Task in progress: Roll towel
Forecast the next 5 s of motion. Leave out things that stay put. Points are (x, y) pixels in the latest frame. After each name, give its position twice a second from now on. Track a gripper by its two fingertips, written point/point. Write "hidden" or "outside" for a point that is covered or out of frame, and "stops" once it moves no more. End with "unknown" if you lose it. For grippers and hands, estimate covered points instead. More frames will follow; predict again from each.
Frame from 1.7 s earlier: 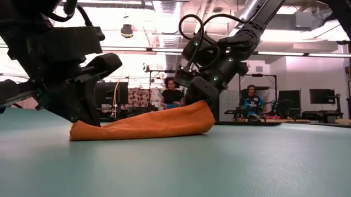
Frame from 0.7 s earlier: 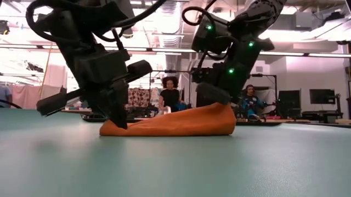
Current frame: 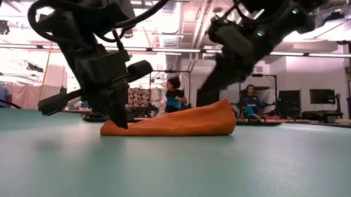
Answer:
orange towel: (173, 123) (168, 126) (165, 127) (165, 127) (166, 128) (167, 128) (168, 127) (166, 128) (168, 129) (174, 129) (176, 129)
robot's left gripper: (113, 135)/(113, 135) (112, 135)/(112, 135) (123, 88)/(123, 88) (129, 93)/(129, 93) (119, 131)/(119, 131) (107, 143)/(107, 143) (106, 145)/(106, 145) (104, 147)/(104, 147) (106, 150)/(106, 150) (114, 153)/(114, 153) (115, 149)/(115, 149)
robot's right gripper: (202, 91)/(202, 91) (204, 131)/(204, 131) (209, 139)/(209, 139) (208, 139)/(208, 139) (208, 139)/(208, 139) (202, 105)/(202, 105) (205, 75)/(205, 75) (198, 134)/(198, 134) (212, 154)/(212, 154) (221, 153)/(221, 153) (214, 137)/(214, 137)

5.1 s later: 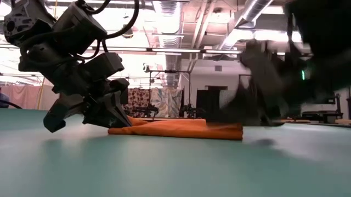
orange towel: (177, 129) (176, 129) (166, 129) stops
robot's left gripper: (115, 149)/(115, 149) (114, 150)/(114, 150) (109, 139)/(108, 139) (110, 107)/(109, 107) (135, 114)/(135, 114) (120, 139)/(120, 139) (115, 143)/(115, 143) stops
robot's right gripper: (209, 122)/(209, 122) (194, 117)/(194, 117) (199, 157)/(200, 157) (200, 157)/(200, 157) (199, 157)/(199, 157) (199, 157)/(200, 157) (205, 126)/(205, 126) (213, 63)/(213, 63) (212, 95)/(212, 94) (211, 114)/(207, 104) (220, 163)/(217, 147)

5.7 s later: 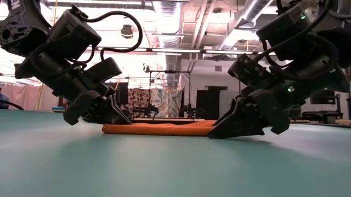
orange towel: (167, 129) (168, 127) (168, 126) (167, 120) (163, 123) (163, 122) (164, 119) (165, 118) (166, 119) (167, 121) (168, 124)
robot's left gripper: (114, 145)/(114, 145) (114, 145)/(114, 145) (108, 149)/(108, 149) (96, 151)/(96, 151) (85, 150)/(85, 150) (80, 98)/(80, 98) (111, 81)/(111, 81) (117, 91)/(117, 91) (125, 104)/(125, 104) (123, 118)/(123, 118) (118, 132)/(118, 132)
robot's right gripper: (220, 163)/(221, 150) (222, 157)/(223, 154) (228, 140)/(228, 140) (216, 113)/(217, 114) (216, 125)/(218, 127) (217, 132)/(218, 134) (212, 122)/(214, 125) (209, 113)/(211, 116) (209, 113)/(210, 116) (205, 116)/(207, 119) (206, 122)/(209, 127)

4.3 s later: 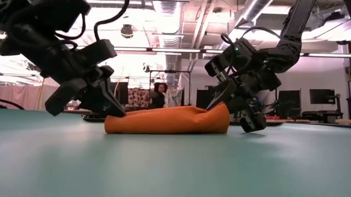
orange towel: (168, 120) (167, 123) (170, 125) (172, 125) (171, 125) (169, 127) (169, 125) (171, 126) stops
robot's left gripper: (124, 113)/(124, 113) (123, 120)/(123, 120) (118, 141)/(118, 141) (117, 142)/(117, 142) (119, 143)/(119, 143) (120, 120)/(120, 120) (132, 107)/(132, 107) (128, 130)/(128, 130) (127, 135)/(127, 135) (126, 137)/(126, 137) (131, 116)/(131, 116)
robot's right gripper: (208, 114)/(210, 116) (203, 118)/(205, 122) (212, 126)/(218, 132) (215, 99)/(219, 103) (198, 107)/(200, 108) (206, 144)/(209, 144) (208, 144)/(211, 144) (206, 131)/(208, 131) (194, 94)/(196, 96) (197, 136)/(200, 137) (196, 128)/(198, 129)

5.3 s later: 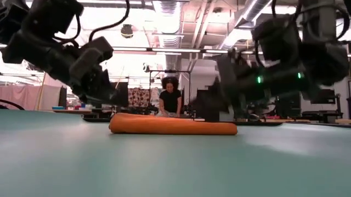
robot's left gripper: (127, 104)/(127, 104) (132, 38)/(132, 38) (106, 24)/(106, 24) (96, 58)/(96, 58) (96, 62)/(96, 62) (95, 65)/(95, 65) stops
robot's right gripper: (191, 106)/(194, 108) (219, 21)/(219, 25) outside (278, 21)/(276, 24) (273, 54)/(272, 57) stops

